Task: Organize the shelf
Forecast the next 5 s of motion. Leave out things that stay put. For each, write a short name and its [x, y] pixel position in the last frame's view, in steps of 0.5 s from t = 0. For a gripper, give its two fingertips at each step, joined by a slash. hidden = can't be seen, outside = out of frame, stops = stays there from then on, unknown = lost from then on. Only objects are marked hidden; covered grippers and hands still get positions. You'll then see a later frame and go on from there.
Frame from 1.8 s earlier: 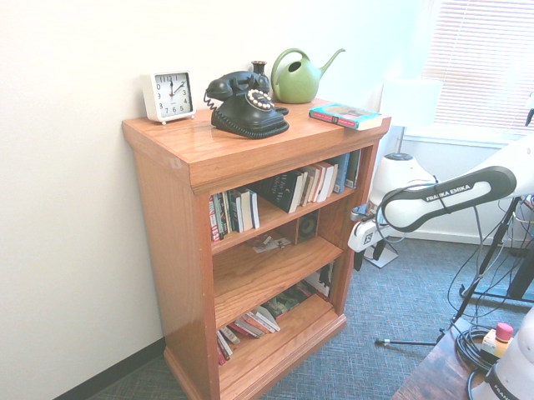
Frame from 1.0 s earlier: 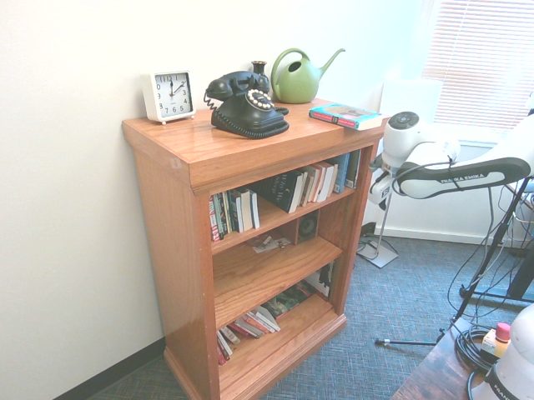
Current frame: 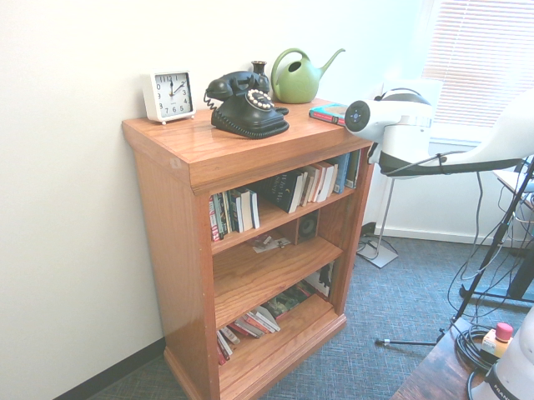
teal and red book: [345, 116] [345, 116] [345, 116] [345, 116] [345, 116] [345, 116] [345, 116] [345, 115] [345, 114] hidden [377, 107]
robot gripper: [385, 158]/[395, 142] [376, 147]/[383, 126] [369, 141]/[374, 119] [363, 138]/[366, 115] [358, 136]/[362, 114] [355, 133]/[358, 111] [351, 134]/[354, 112] [349, 132]/[352, 114] [354, 121]/[357, 113] [368, 112]/[372, 106] [381, 124]/[388, 119]

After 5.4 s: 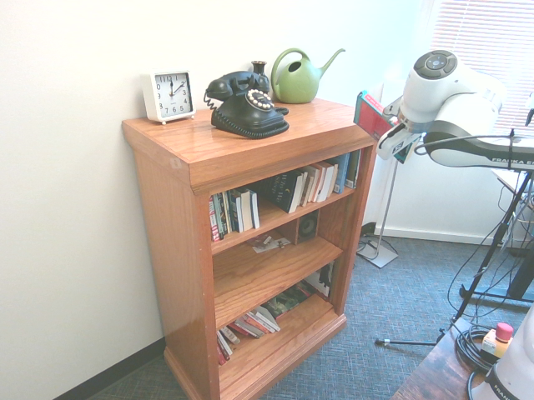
teal and red book: [385, 127] [376, 156] [359, 178] [341, 185] [325, 192] [312, 202] [299, 213] [291, 212] [284, 210] [275, 208] [269, 205]
robot gripper: [389, 142]/[396, 138] [381, 168]/[389, 164] [365, 189]/[372, 185] [347, 197]/[354, 193] [332, 204]/[339, 199] [318, 213]/[326, 209] [304, 223]/[312, 219] [297, 222]/[304, 218] [288, 220]/[296, 216] [279, 219]/[287, 215] [273, 216]/[281, 212]

